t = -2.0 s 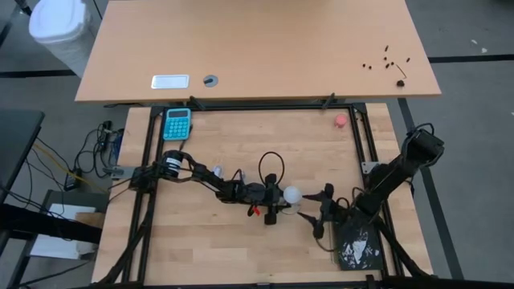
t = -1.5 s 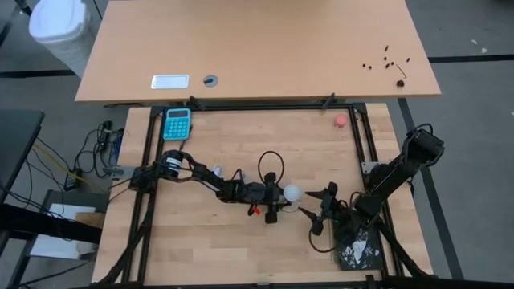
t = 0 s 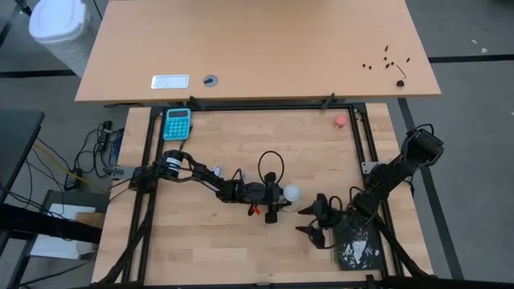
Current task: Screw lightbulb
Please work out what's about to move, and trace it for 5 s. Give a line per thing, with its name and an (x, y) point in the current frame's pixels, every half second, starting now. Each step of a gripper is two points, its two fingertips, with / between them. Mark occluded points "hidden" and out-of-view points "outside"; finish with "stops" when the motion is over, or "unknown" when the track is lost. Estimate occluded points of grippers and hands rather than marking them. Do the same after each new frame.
robot's right gripper: (296, 228)/(298, 213) (297, 223)/(301, 208) (297, 222)/(303, 207) (295, 226)/(301, 210) (295, 224)/(301, 209) (293, 219)/(301, 204) (287, 215)/(296, 203) (295, 235)/(301, 226) (301, 228)/(306, 220) (296, 213)/(307, 201) (289, 198)/(303, 185)

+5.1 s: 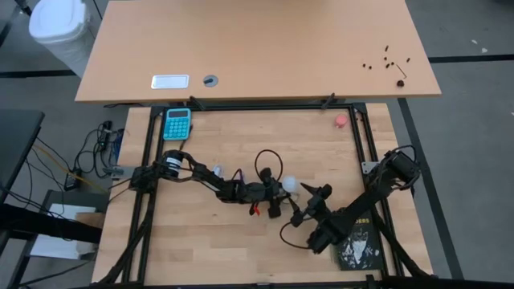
robot's right gripper: (288, 196)/(302, 183) (286, 190)/(300, 178) (283, 185)/(297, 174) (283, 186)/(296, 175) (282, 191)/(294, 179) (281, 184)/(294, 172) (277, 181)/(290, 169) (278, 179)/(290, 168) (280, 179)/(287, 171) (281, 180)/(288, 173) (282, 182)/(288, 176)

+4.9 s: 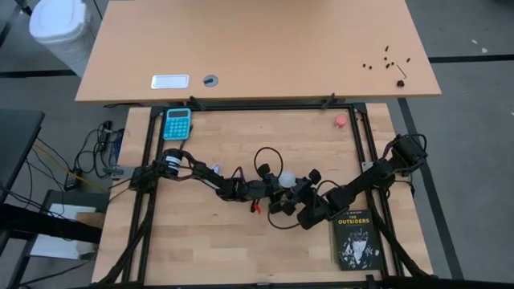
white lightbulb: (287, 181) (286, 183) (287, 190) (287, 198) (285, 211) (284, 215) (286, 209) (288, 204) (289, 199) (291, 192) (292, 188)
round lamp socket with white cord: (287, 189) (287, 192) (287, 197) (287, 206) (286, 218) (286, 223) (286, 218) (287, 213) (288, 208) (288, 201) (289, 197)
robot's left gripper: (286, 181)/(289, 190) (287, 183)/(290, 193) (290, 191)/(291, 201) (292, 199)/(291, 209) (292, 208)/(289, 218) (291, 219)/(286, 228) (290, 213)/(286, 222) (291, 208)/(288, 217) (290, 204)/(288, 214) (290, 192)/(290, 201) (289, 188)/(291, 198)
robot's right gripper: (282, 182)/(287, 176) (281, 186)/(286, 179) (284, 193)/(287, 186) (284, 201)/(286, 193) (282, 213)/(282, 204) (281, 225)/(280, 216) (283, 215)/(283, 202) (289, 209)/(290, 195) (301, 201)/(304, 188) (295, 207)/(301, 196) (286, 195)/(294, 185)

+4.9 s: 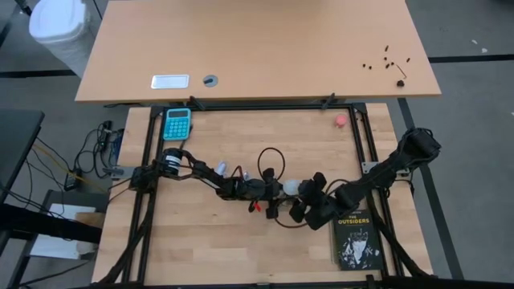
white lightbulb: (292, 189) (292, 187) (292, 187) (292, 186) (291, 186) (291, 187) (291, 188) (289, 194) (297, 246) (293, 255) (289, 265)
round lamp socket with white cord: (289, 197) (289, 196) (289, 196) (289, 195) (289, 195) (289, 196) (288, 197) (285, 193) (284, 180) (285, 174) (287, 169)
robot's left gripper: (289, 188)/(291, 198) (289, 188)/(291, 198) (289, 188)/(291, 198) (289, 188)/(291, 198) (290, 189)/(291, 199) (289, 188)/(291, 197) (289, 189)/(291, 199) (289, 189)/(291, 198) (287, 175)/(291, 183) (290, 174)/(293, 183) (287, 158)/(293, 173)
robot's right gripper: (287, 196)/(294, 185) (298, 192)/(306, 183) (291, 197)/(297, 187) (297, 187)/(304, 178) (291, 201)/(296, 190) (299, 184)/(307, 175) (293, 198)/(299, 189) (308, 176)/(316, 169) (313, 176)/(323, 170) (324, 189)/(331, 180) (324, 190)/(332, 182)

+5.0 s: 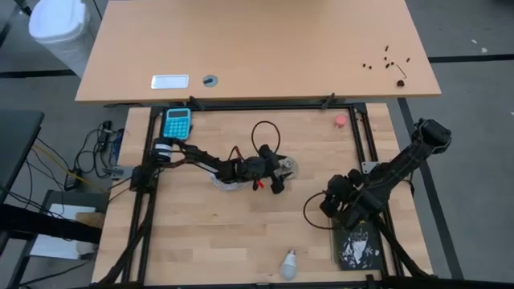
white lightbulb: (289, 265) (293, 265) (296, 266) (299, 266) (303, 267) (295, 265) (291, 260) (288, 259) (285, 259) (295, 245) (313, 221)
robot's left gripper: (287, 158)/(293, 173) (283, 188)/(283, 207) (268, 233)/(262, 252) (277, 242)/(274, 261) (282, 251)/(279, 270) (285, 245)/(284, 263) (286, 241)/(284, 259) (287, 226)/(288, 243) (282, 239)/(278, 257) (282, 240)/(278, 257) (288, 207)/(289, 223)
robot's right gripper: (324, 190)/(332, 182) (319, 217)/(323, 205) (310, 253)/(308, 239) (314, 266)/(314, 253) (315, 271)/(314, 259) (300, 265)/(301, 253) (289, 254)/(291, 243) (297, 233)/(300, 223) (295, 270)/(292, 258) (288, 262)/(287, 250) (303, 229)/(305, 218)

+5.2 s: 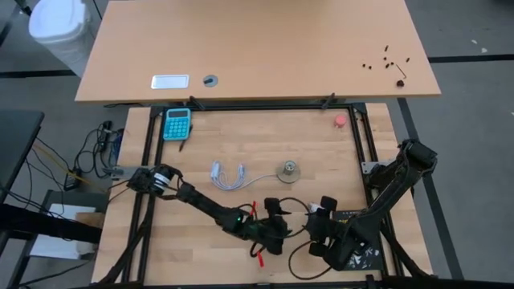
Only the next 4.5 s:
robot's left gripper: (291, 212)/(292, 228) (296, 217)/(297, 235) (280, 211)/(281, 226) (262, 197)/(262, 211) (247, 200)/(245, 214) (231, 215)/(226, 226) (216, 218)/(211, 224) (214, 218)/(209, 224) (212, 217)/(208, 223) (206, 214)/(202, 220)
robot's right gripper: (303, 225)/(306, 215) (306, 221)/(310, 211) (306, 217)/(309, 207) (277, 225)/(278, 214) (283, 229)/(278, 218) (318, 213)/(313, 204) (329, 207)/(324, 198) stops

